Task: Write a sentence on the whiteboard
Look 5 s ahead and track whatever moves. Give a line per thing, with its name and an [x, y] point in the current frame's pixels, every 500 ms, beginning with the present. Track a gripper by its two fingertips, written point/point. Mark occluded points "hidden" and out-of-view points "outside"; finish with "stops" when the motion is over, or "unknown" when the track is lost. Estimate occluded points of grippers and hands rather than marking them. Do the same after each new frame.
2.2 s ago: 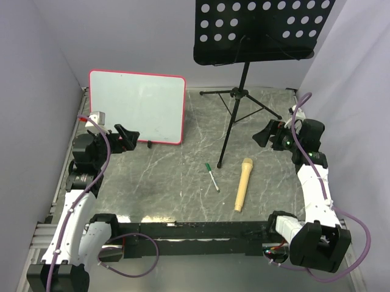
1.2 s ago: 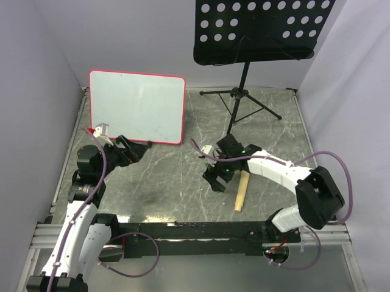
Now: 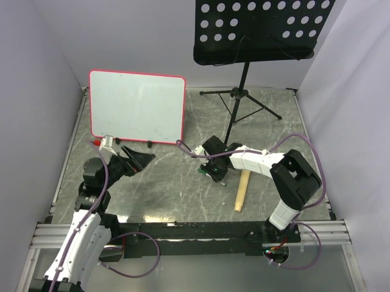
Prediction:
white marker: [214, 178] [210, 175] [207, 177] [207, 178] [207, 178] [204, 171] [196, 149] [193, 139] [193, 133] stops
green marker cap: [202, 171] [196, 166] [193, 169] [194, 171] [194, 172] [190, 167] [178, 151] [175, 143] [174, 138] stops
robot's left gripper: [144, 159]/[154, 155] [173, 173]/[179, 168] [189, 167]/[194, 164] [193, 167]/[196, 166] [194, 169]/[195, 169] [192, 168]/[193, 167] [177, 147]/[177, 146] [172, 135]/[171, 134] stops
robot's right gripper: [215, 180]/[216, 179] [207, 173]/[208, 172] [206, 178]/[206, 177] [207, 179]/[207, 178] [207, 180]/[207, 179] [205, 187]/[208, 173] [214, 160]/[215, 138] [205, 145]/[203, 132] [195, 142]/[192, 131] [191, 138]/[189, 132] [189, 136]/[188, 132]

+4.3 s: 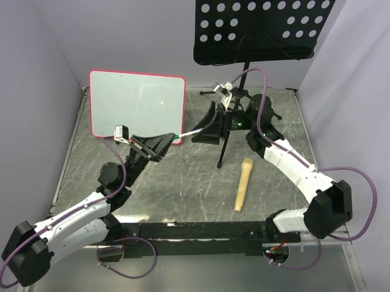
robot's left gripper: [174, 134]/[173, 133] [173, 134]/[172, 133] [173, 134]/[173, 134] [173, 135]/[173, 134] [173, 136]/[172, 135] [169, 135]/[169, 135] [178, 140]/[178, 140] [176, 139]/[176, 138] [171, 140]/[171, 140] [170, 138]/[170, 137] [172, 136]/[172, 135]
robot's right gripper: [191, 139]/[190, 132] [190, 136]/[188, 132] [189, 136]/[188, 132] [188, 135]/[188, 133] [188, 135]/[187, 133] [194, 145]/[190, 135] [193, 147]/[190, 139] [193, 147]/[189, 140] [191, 137]/[188, 131] [189, 135]/[187, 131] [188, 135]/[187, 132]

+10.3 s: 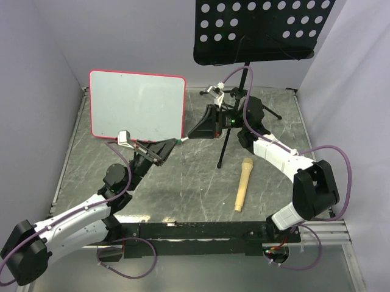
white marker: [196, 135] [200, 128] [210, 139] [215, 145] [217, 148] [217, 149] stops
green marker cap: [177, 141] [164, 139] [171, 156] [190, 165] [198, 178] [199, 184] stops
robot's left gripper: [175, 139]/[175, 138] [162, 137]/[162, 136] [171, 155]/[172, 154] [193, 165]/[195, 165] [195, 164]/[202, 161] [150, 130]/[164, 126] [130, 142]/[140, 138] [145, 147]/[152, 144] [153, 143]/[156, 142] [162, 136]/[165, 136] [163, 135]/[171, 133]
robot's right gripper: [188, 135]/[188, 134] [199, 126]/[199, 126] [210, 137]/[210, 136] [214, 145]/[214, 145] [216, 146]/[216, 145] [216, 147]/[216, 146] stops

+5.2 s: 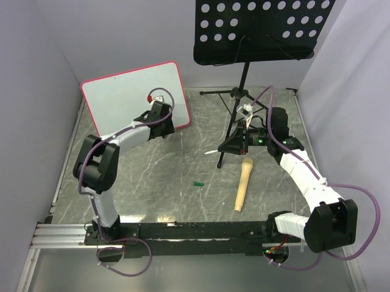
green marker cap: [199, 184] [199, 184] [199, 184] [199, 184] [198, 185] [198, 187] [200, 189] [203, 191] [208, 191] stops
robot's left gripper: [164, 132]/[172, 130] [171, 153]/[183, 152] [192, 179]/[196, 179] [199, 180]/[205, 180] [192, 178]/[197, 178] [194, 184]/[199, 184] [194, 187]/[201, 187] [192, 190]/[199, 189] [208, 187]/[214, 186] [195, 184]/[207, 183] [153, 159]/[169, 154]
robot's right gripper: [218, 148]/[218, 147] [219, 148]/[219, 147] [223, 146]/[223, 145] [224, 145]/[224, 144] stops

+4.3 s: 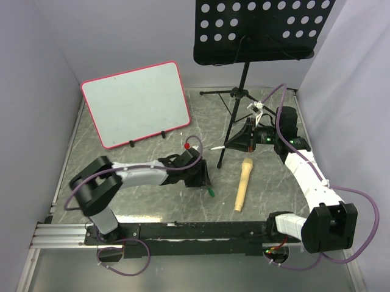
red-framed whiteboard: [136, 104] [136, 104] [136, 104] [136, 104] [136, 104] [136, 104] [136, 104] [137, 104] [136, 104] [133, 99] [125, 90]
robot's left gripper: [201, 185]/[211, 184] [170, 171]/[186, 168] [110, 139]/[128, 129] [78, 121]/[94, 112] [86, 122]/[98, 118] [94, 115]/[99, 115] [99, 111]/[102, 112] [101, 111]/[102, 111] [100, 106]/[101, 106] [99, 103]/[99, 103] [94, 92]/[95, 92]

